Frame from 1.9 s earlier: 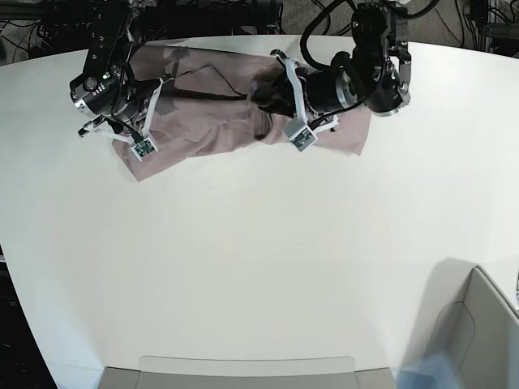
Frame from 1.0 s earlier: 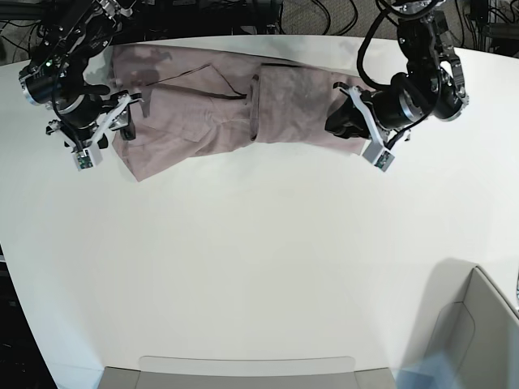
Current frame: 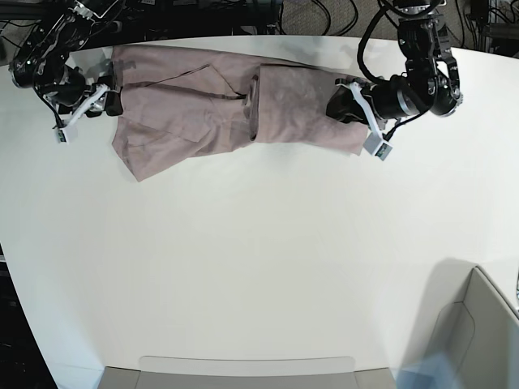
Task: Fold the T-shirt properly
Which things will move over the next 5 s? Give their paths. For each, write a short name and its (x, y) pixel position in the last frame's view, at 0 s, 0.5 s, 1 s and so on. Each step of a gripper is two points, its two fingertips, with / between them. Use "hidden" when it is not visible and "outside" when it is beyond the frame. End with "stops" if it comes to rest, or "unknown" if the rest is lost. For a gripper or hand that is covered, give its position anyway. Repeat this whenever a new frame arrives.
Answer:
mauve T-shirt: (227, 107) (230, 107) (188, 120) (195, 130) (206, 136) (220, 135) (228, 130) (231, 124) (232, 120) (235, 117) (240, 118)
robot's left gripper: (333, 113)/(327, 110) (333, 113)/(328, 109) (355, 122)/(350, 119) (379, 125)/(374, 122) (395, 111)/(389, 108) (392, 109)/(387, 107) (392, 109)/(387, 107) (392, 109)/(387, 107) (390, 110)/(385, 108) (389, 109)/(384, 107) (350, 109)/(350, 109)
robot's right gripper: (122, 111)/(104, 111) (168, 118)/(151, 121) (103, 140)/(99, 140) (128, 188)/(123, 189) (202, 150)/(197, 152) (238, 149)/(233, 151) (286, 127)/(264, 135) (302, 131)/(280, 144) (238, 133)/(231, 135) (313, 110)/(313, 110) (202, 130)/(201, 130)

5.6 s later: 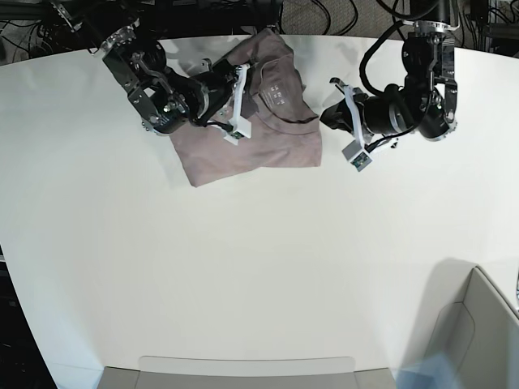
mauve T-shirt: (246, 120) (256, 156) (257, 166) (265, 172) (284, 188) (304, 204) (321, 225) (337, 238) stops
robot's left gripper: (328, 114)/(328, 113) (328, 111)/(328, 110) (326, 110)/(326, 109) (327, 110)/(326, 110) (327, 112)/(327, 111) (270, 190)/(270, 189) (258, 168)/(258, 168) (333, 176)/(333, 176) (359, 170)/(358, 170) (403, 101)/(402, 100) (400, 26)/(400, 26)
robot's right gripper: (245, 79)/(245, 79) (296, 162)/(296, 162) (171, 185)/(171, 185) (221, 123)/(221, 123) (289, 152)/(289, 152) (140, 130)/(139, 130) (136, 110)/(136, 110) (138, 114)/(138, 114) (150, 107)/(150, 107) (169, 44)/(169, 44) outside

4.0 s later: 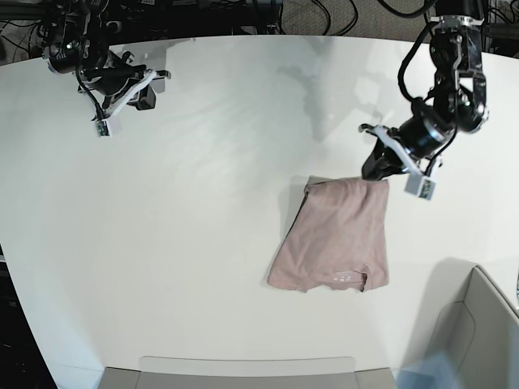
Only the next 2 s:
robot's left gripper: (359, 170)/(358, 170) (403, 101)/(402, 100) (400, 26)/(400, 26) outside outside
robot's right gripper: (150, 107)/(150, 107) (169, 44)/(169, 44) outside outside outside

